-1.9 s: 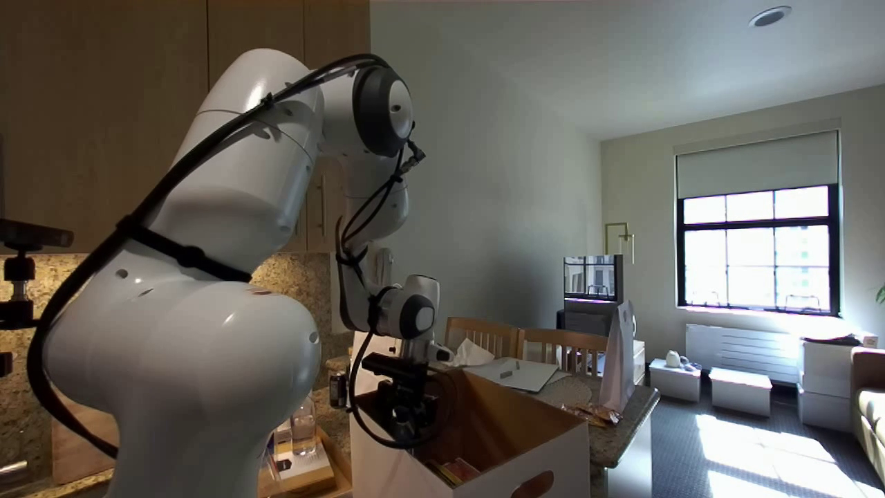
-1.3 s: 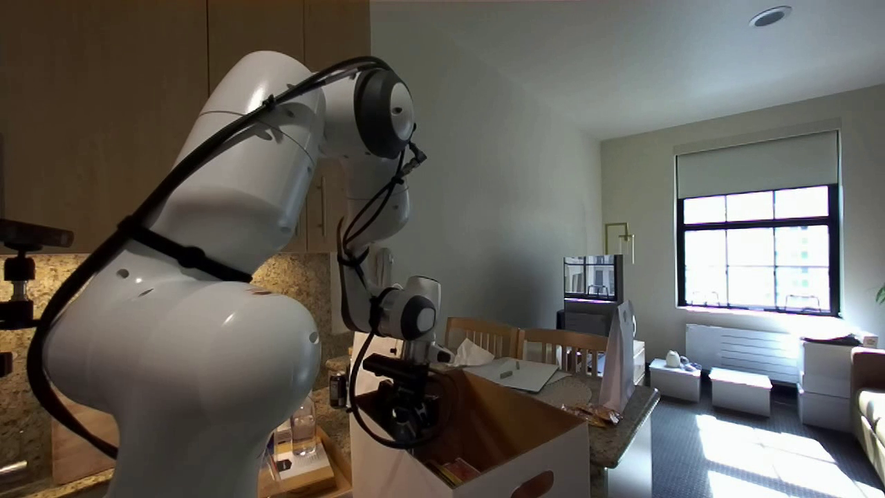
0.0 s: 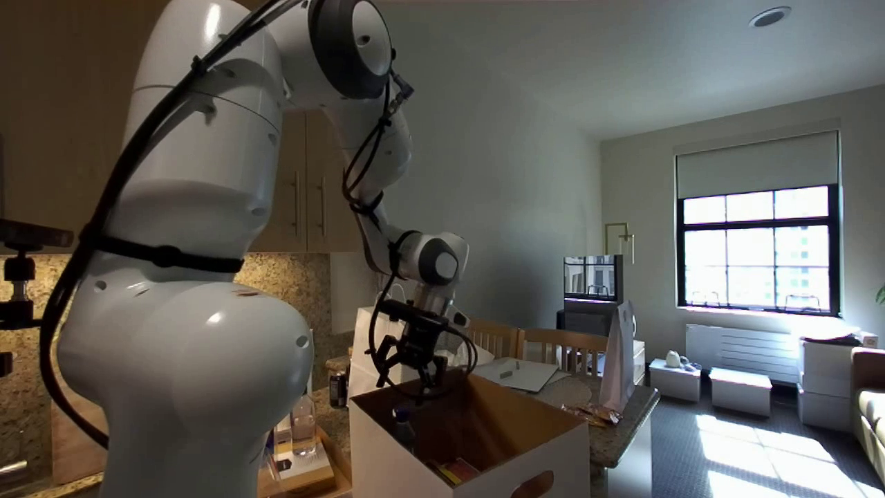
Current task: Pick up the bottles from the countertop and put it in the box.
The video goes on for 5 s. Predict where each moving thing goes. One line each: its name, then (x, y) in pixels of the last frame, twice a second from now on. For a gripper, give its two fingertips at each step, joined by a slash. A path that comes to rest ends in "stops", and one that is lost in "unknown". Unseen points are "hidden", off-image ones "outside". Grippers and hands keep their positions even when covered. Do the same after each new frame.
gripper: (417, 406)/(381, 390) (418, 368)/(381, 357) (392, 334)/(353, 335) (360, 325)/(320, 333) (326, 338)/(286, 346) (329, 342)/(292, 348) (322, 344)/(287, 351) (307, 371)/(273, 376) (304, 373)/(271, 379) (312, 382)/(281, 388) (312, 388)/(285, 394)

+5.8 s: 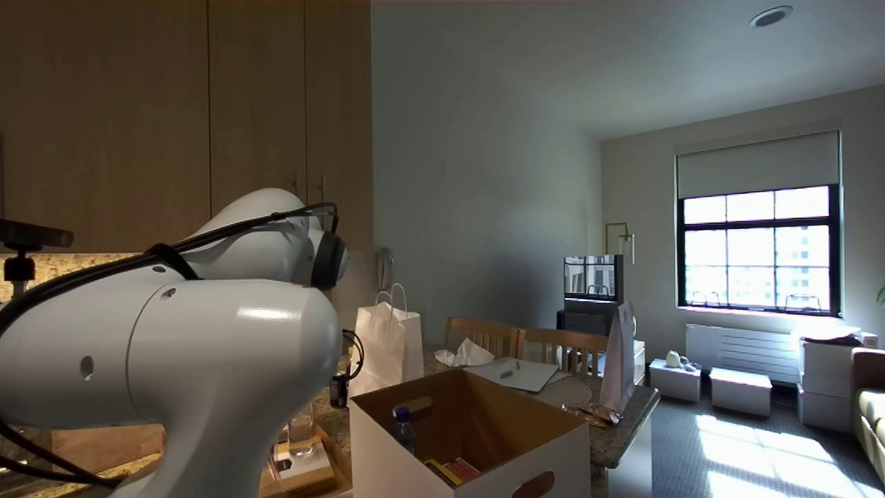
clear Fiji water bottle with blue cap: (300, 422) (311, 402) (323, 382) (335, 362) (357, 348) (382, 345) (396, 361) (402, 386) (405, 392) (408, 403) (410, 414)
gripper: (309, 395)/(298, 398) (315, 389)/(304, 392) (332, 362)/(321, 363) (342, 333)/(330, 333) (364, 321)/(352, 319) (388, 315)/(376, 312) (393, 329)/(381, 326) (401, 354)/(391, 349) (403, 357)/(393, 352) (408, 367)/(399, 362) (407, 380)/(397, 376)

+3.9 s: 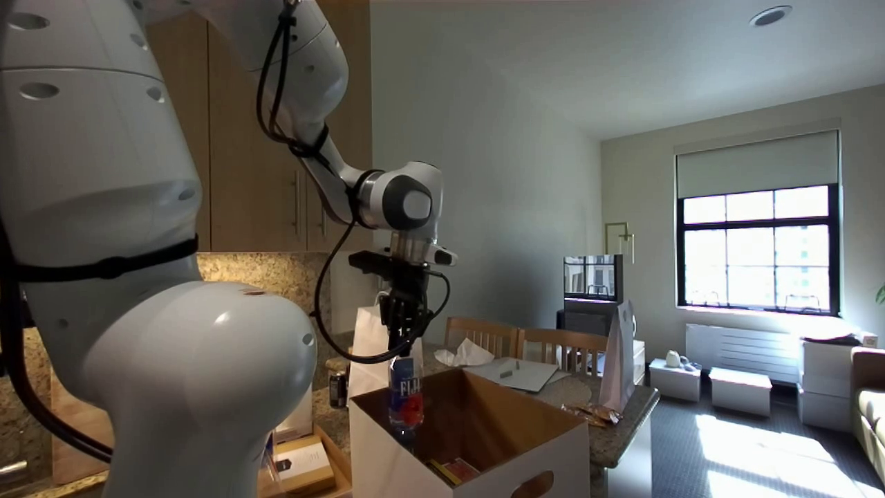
clear Fiji water bottle with blue cap: (405, 390) (407, 401) (409, 413) (411, 422) (413, 427) (413, 429) (409, 435) (407, 438) (404, 441) (401, 446) (399, 454)
gripper: (403, 357)/(394, 352) (408, 366)/(399, 361) (406, 378)/(396, 373) (411, 389)/(401, 385) (414, 395)/(405, 391) (415, 396)/(406, 392) (412, 404)/(403, 400) (405, 409)/(396, 405) (403, 408)/(393, 403) (401, 413)/(392, 408) (397, 420)/(387, 416)

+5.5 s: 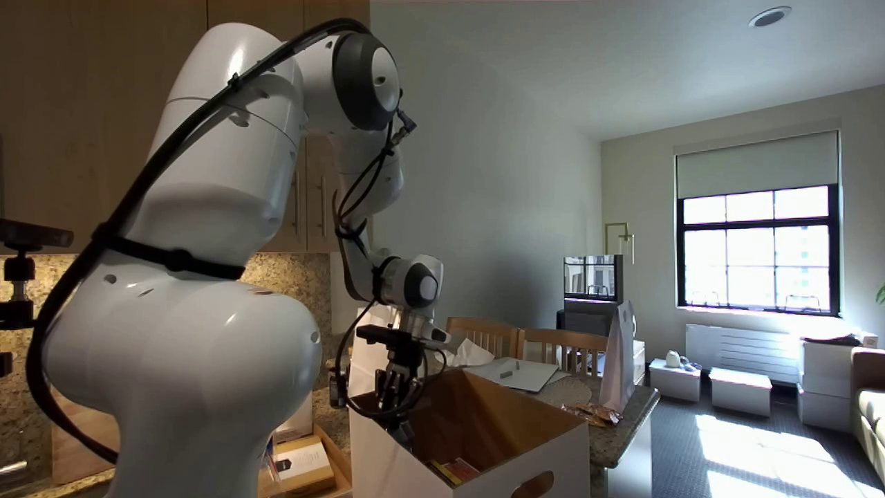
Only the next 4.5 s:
gripper: (393, 428)/(384, 424) (386, 442)/(377, 437) (386, 445)/(375, 439) (392, 448)/(369, 434) (392, 447)/(369, 430) (393, 429)/(371, 412) (395, 386)/(372, 372) (393, 345)/(369, 341) (394, 314)/(369, 317) (402, 305)/(376, 311)

